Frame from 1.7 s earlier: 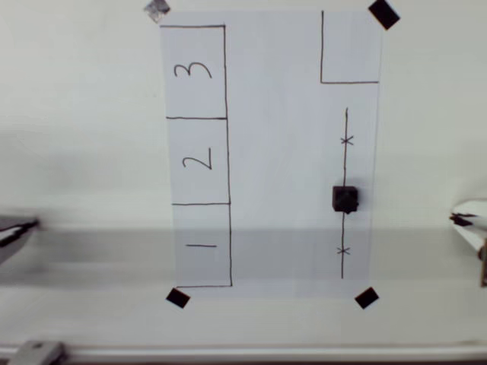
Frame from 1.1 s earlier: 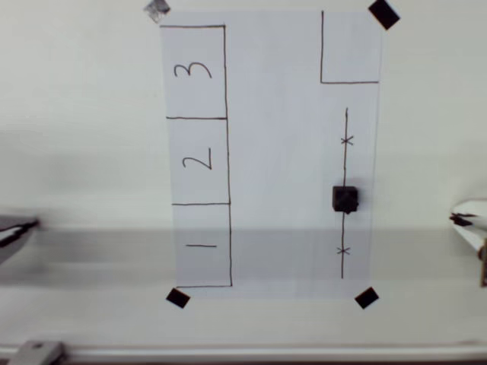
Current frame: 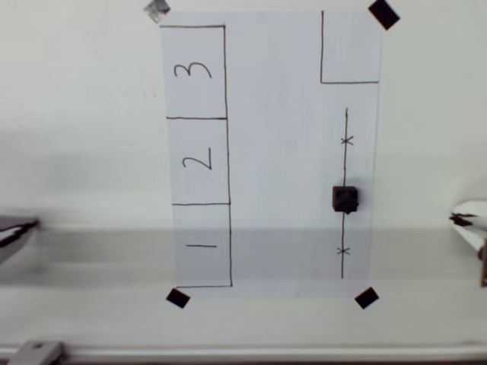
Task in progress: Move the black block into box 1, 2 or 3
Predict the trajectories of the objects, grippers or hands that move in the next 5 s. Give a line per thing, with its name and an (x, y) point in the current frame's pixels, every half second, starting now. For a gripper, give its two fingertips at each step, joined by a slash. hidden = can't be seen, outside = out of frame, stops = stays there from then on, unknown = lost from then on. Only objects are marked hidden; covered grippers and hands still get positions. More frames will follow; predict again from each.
gripper: (453, 212)/(453, 212) (453, 212)/(453, 212) (453, 212)/(453, 212) (453, 213)/(453, 213) (453, 214)/(453, 214) (454, 218)/(454, 218) (412, 226)/(412, 227) (374, 214)/(372, 238) (375, 210)/(376, 257) (358, 216)/(362, 262) (345, 213)/(348, 258)

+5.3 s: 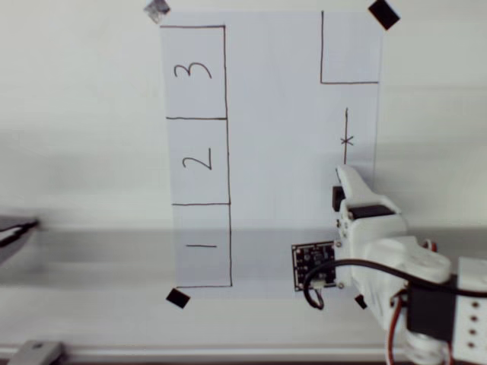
black block: (345, 199) (344, 204) (342, 209) (323, 204) (280, 186) (236, 167) hidden hidden hidden hidden hidden
gripper: (340, 214)/(342, 258) (340, 214)/(342, 258) (341, 212)/(342, 242) (333, 214)/(333, 227) (290, 220)/(289, 236) (234, 171)/(229, 187) (198, 112)/(190, 128) (200, 80)/(193, 96) (198, 73)/(192, 89) (189, 70)/(182, 85) (190, 70)/(177, 103)

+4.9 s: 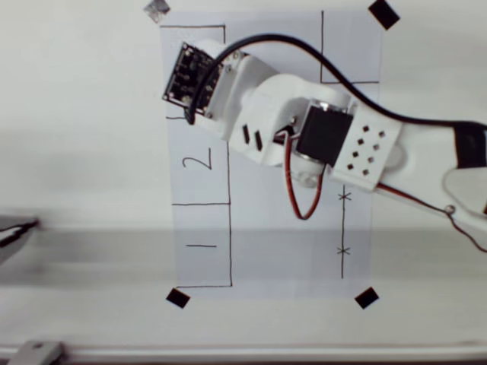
gripper: (190, 70)/(180, 94) (188, 70)/(171, 109) (185, 81)/(166, 120) (201, 132)/(183, 178) (298, 210)/(291, 259) (378, 247)/(374, 295) (403, 241)/(401, 286) (404, 233)/(403, 274) (415, 221)/(414, 245) (452, 212)/(451, 226) (453, 213)/(453, 213)

